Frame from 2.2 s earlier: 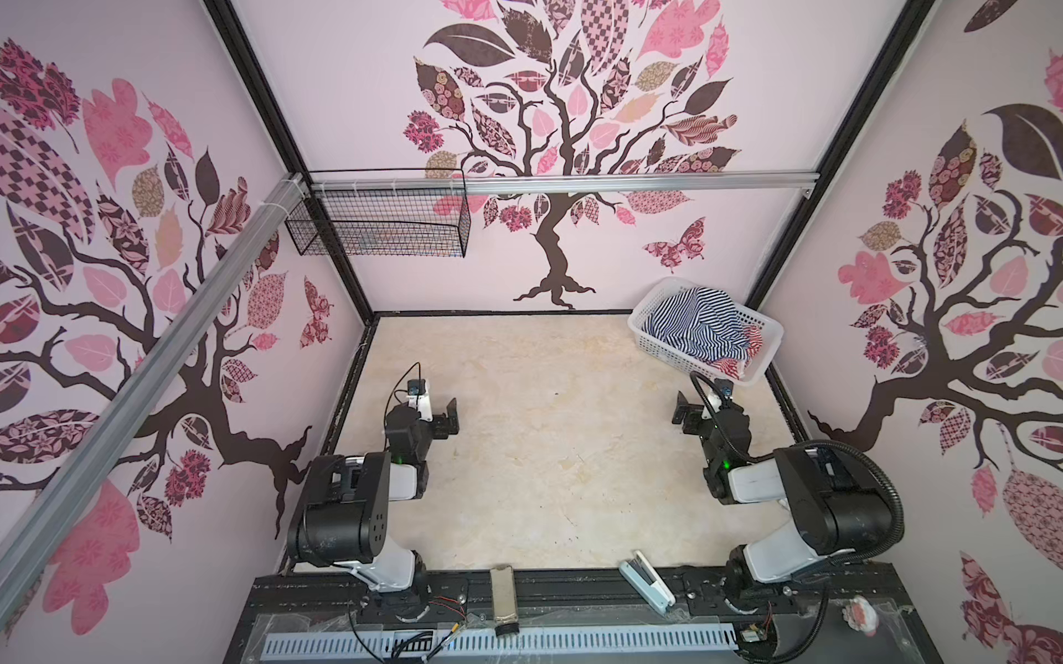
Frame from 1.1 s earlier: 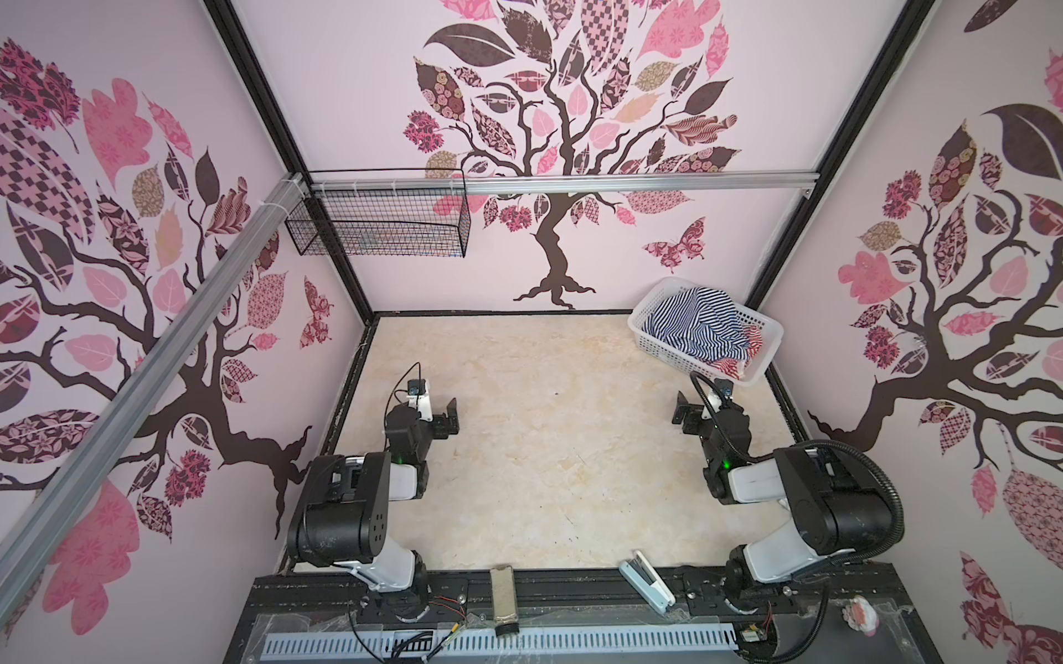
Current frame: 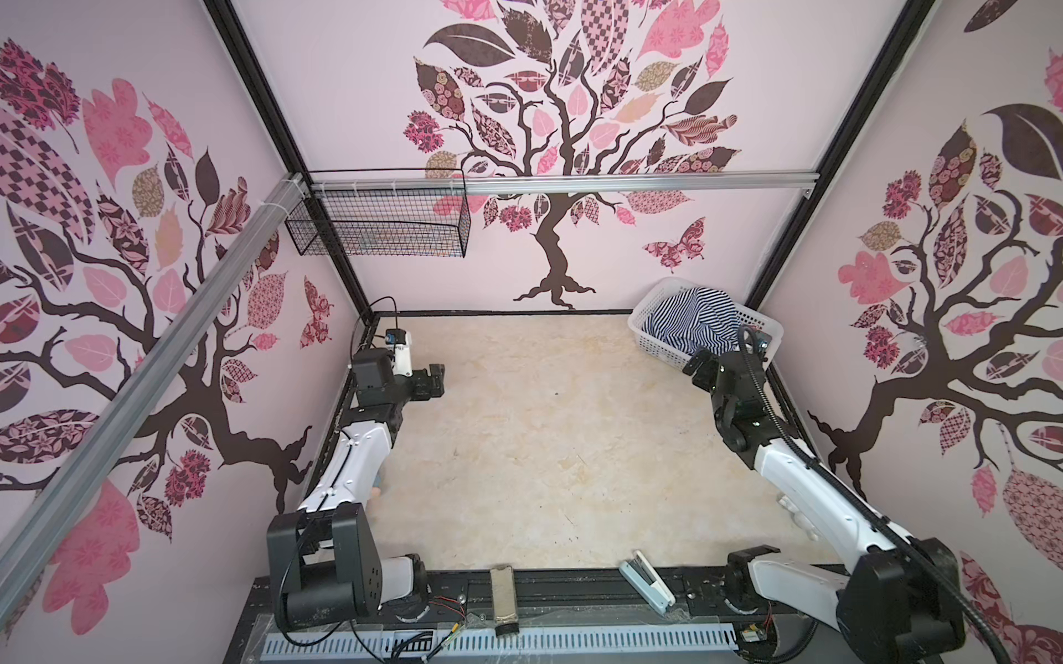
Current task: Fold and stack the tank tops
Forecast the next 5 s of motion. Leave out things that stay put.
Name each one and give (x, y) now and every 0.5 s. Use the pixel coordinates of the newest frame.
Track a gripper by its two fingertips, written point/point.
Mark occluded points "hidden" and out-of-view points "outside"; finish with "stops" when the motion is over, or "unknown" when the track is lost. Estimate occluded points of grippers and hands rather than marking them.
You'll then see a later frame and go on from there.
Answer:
navy striped tank top: (696, 325) (696, 325) (696, 325) (696, 325) (698, 324) (693, 310) (645, 305) (528, 342) (542, 386) (565, 393) (592, 347)
left gripper: (443, 387)/(440, 365) (465, 393)/(462, 384) (480, 421)/(477, 415) (480, 425)/(477, 418) (480, 424)/(477, 417) (480, 422)/(477, 415) (476, 418)/(473, 411) (463, 411)/(461, 403) (476, 437)/(480, 425) (486, 438)/(490, 427) (489, 428)/(490, 419)
right gripper: (684, 369)/(701, 349) (721, 316)/(733, 294) (713, 319)/(723, 303) (711, 326)/(718, 315) (718, 319)/(722, 313) (708, 278)/(711, 272) (651, 244)/(654, 238) (554, 262)/(556, 256) (583, 335)/(584, 328) (599, 339)/(600, 331) (597, 291)/(599, 283)

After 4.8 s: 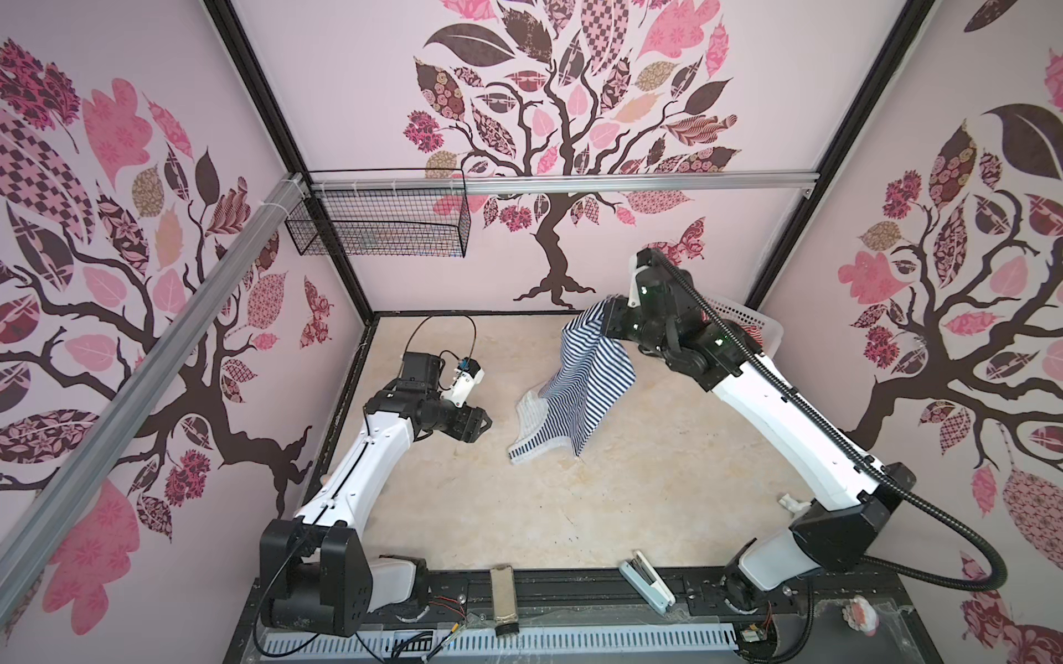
navy striped tank top: (580, 383) (610, 292) (551, 408) (551, 410) (550, 410) (550, 410) (551, 427) (551, 443) (547, 457) (545, 463) (545, 438)
left gripper: (490, 428)/(492, 420) (487, 427)/(487, 418) (468, 425)/(468, 417) (497, 448)/(503, 435) (510, 437)/(522, 423) (523, 437)/(535, 423) (495, 457)/(505, 445) (467, 477)/(474, 467) (469, 473)/(480, 461) (505, 455)/(517, 443) (510, 430)/(520, 420)
right gripper: (601, 315)/(603, 307) (590, 254)/(593, 246) (492, 443)/(497, 437) (535, 422)/(536, 407) (558, 438)/(560, 425) (561, 438)/(563, 427) (583, 465)/(584, 454) (605, 491)/(605, 481) (606, 485)/(606, 472) (588, 463)/(586, 450) (581, 427)/(581, 415)

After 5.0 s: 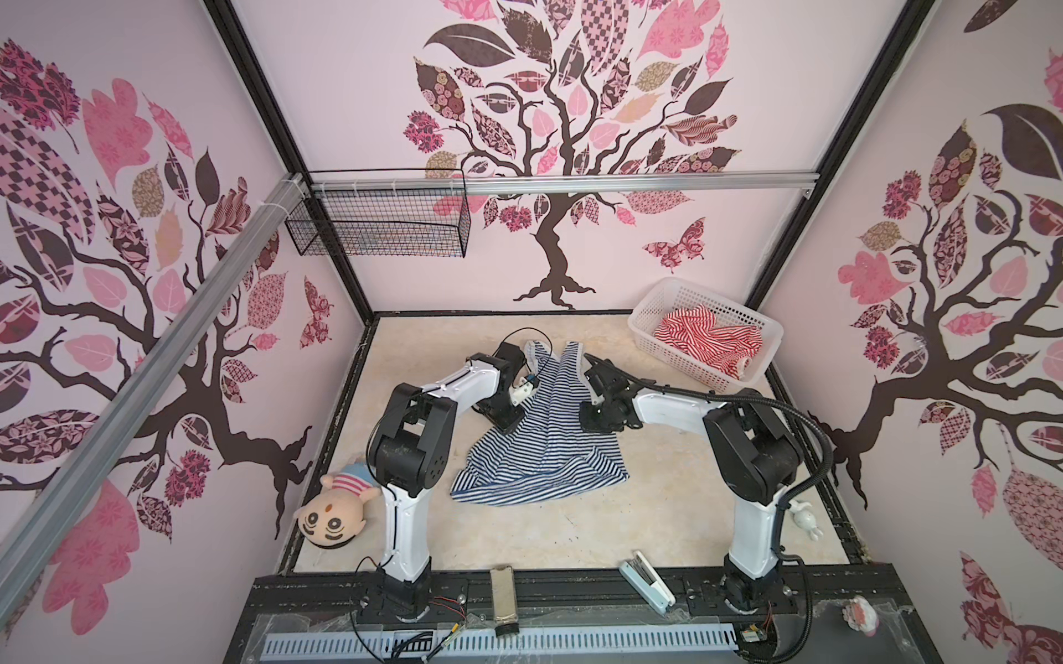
navy striped tank top: (545, 438) (536, 413) (536, 413) (536, 413) (536, 413) (538, 413) (546, 420) (548, 422) (548, 422) (548, 422) (553, 436)
left gripper: (510, 430)/(520, 420) (495, 410)/(503, 400) (481, 428)/(490, 418) (468, 445)/(478, 433) (467, 452)/(477, 440) (457, 460)/(467, 447) (458, 471)/(465, 459) (460, 461)/(469, 448) stops
right gripper: (581, 427)/(581, 415) (576, 407)/(576, 395) (582, 418)/(582, 406) (588, 427)/(588, 415) (595, 425)/(593, 412) (615, 442)/(613, 428) (624, 476)/(624, 467) (625, 480)/(626, 468) (622, 478)/(624, 468) (620, 476)/(621, 470) (625, 507)/(627, 499)

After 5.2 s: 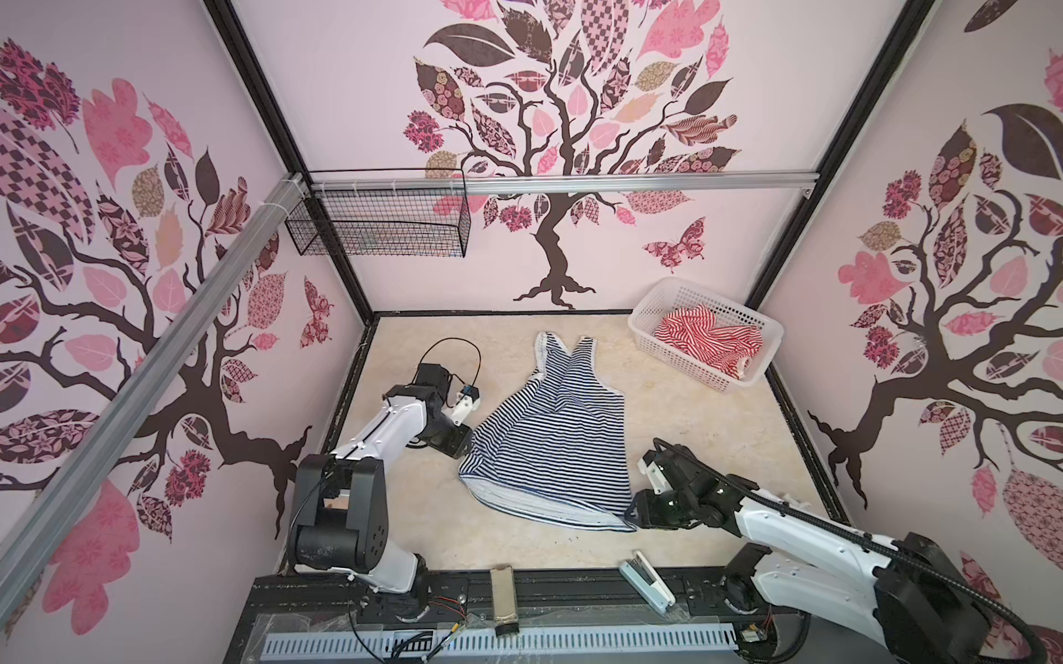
navy striped tank top: (555, 442) (555, 442) (555, 442) (558, 441) (560, 439) (560, 438) (560, 438) (560, 434) (550, 390) (532, 371) (519, 412)
left gripper: (463, 456)/(473, 443) (463, 459)/(473, 446) (462, 467)/(471, 455) (463, 474)/(472, 462) (474, 472)/(484, 460) (482, 471)/(492, 459) (482, 475)/(489, 468) (475, 461)/(479, 456) (438, 375)/(440, 369) (382, 322)/(381, 314) (371, 335)/(369, 327)
right gripper: (628, 520)/(630, 511) (633, 515)/(636, 504) (627, 524)/(631, 514) (632, 520)/(635, 512) (637, 504)/(638, 496) (635, 500)/(637, 491) (635, 500)/(636, 491) (633, 492)/(635, 483) (646, 394)/(648, 387) (680, 307)/(682, 299) (674, 304)/(675, 297)

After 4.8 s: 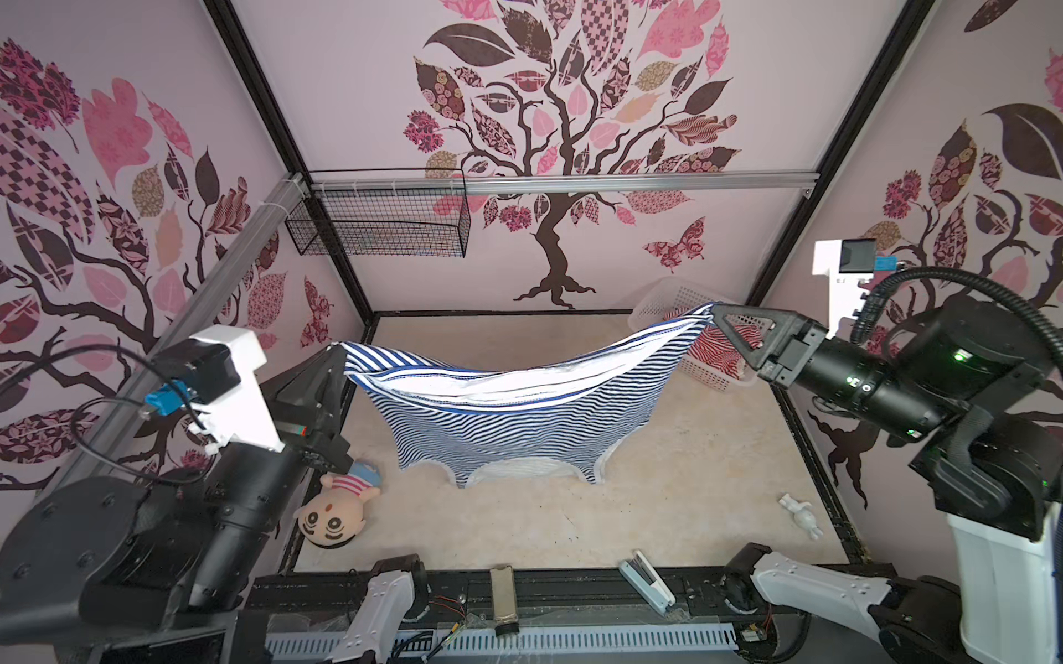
navy striped tank top: (522, 403) (515, 425) (522, 423) (529, 421) (536, 418) (537, 427) (540, 443) (538, 455) (538, 455) (539, 452) (547, 444)
left gripper: (345, 354)/(342, 345) (409, 307)/(409, 299) (421, 358)/(421, 351) (434, 409)/(434, 403) (447, 460)/(447, 455) (445, 487)/(445, 482) (443, 515)/(445, 510) (441, 514)/(450, 501) (480, 435)/(489, 424) (489, 405)/(499, 395) (478, 420)/(488, 410)
right gripper: (711, 314)/(713, 305) (620, 290)/(620, 284) (625, 340)/(625, 334) (630, 390)/(631, 385) (635, 440)/(636, 435) (642, 461)/(642, 456) (646, 493)/(648, 486) (644, 499)/(643, 489) (627, 496)/(629, 486) (620, 479)/(623, 469) (622, 436)/(625, 426)

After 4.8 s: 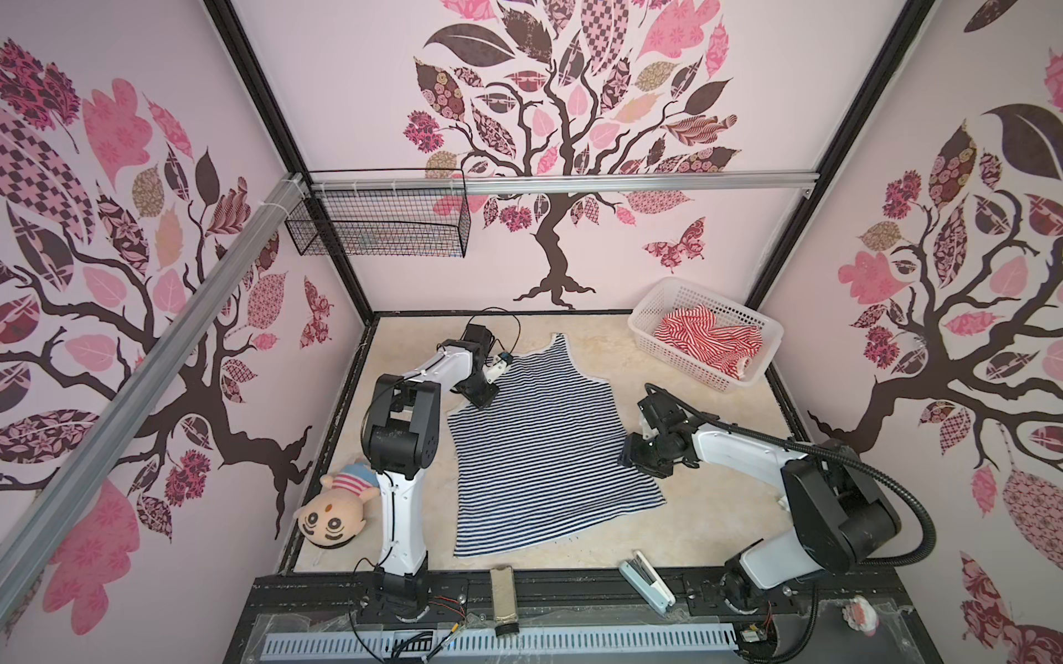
navy striped tank top: (541, 448) (555, 437) (554, 432) (553, 430) (549, 429) (543, 426) stops
left gripper: (485, 408)/(495, 398) (467, 437)/(477, 427) (477, 408)/(489, 397) (486, 395)/(497, 384) (479, 405)/(489, 395) (461, 420)/(472, 410) (483, 423)/(497, 410) (493, 503)/(510, 488) (493, 510)/(510, 496) stops
right gripper: (621, 461)/(625, 452) (623, 398)/(626, 388) (600, 396)/(604, 384) (594, 425)/(596, 413) (600, 442)/(601, 430) (604, 417)/(604, 405) (601, 418)/(601, 403) (649, 496)/(649, 481) (649, 506)/(651, 491) (647, 502)/(648, 489) (644, 498)/(646, 487)

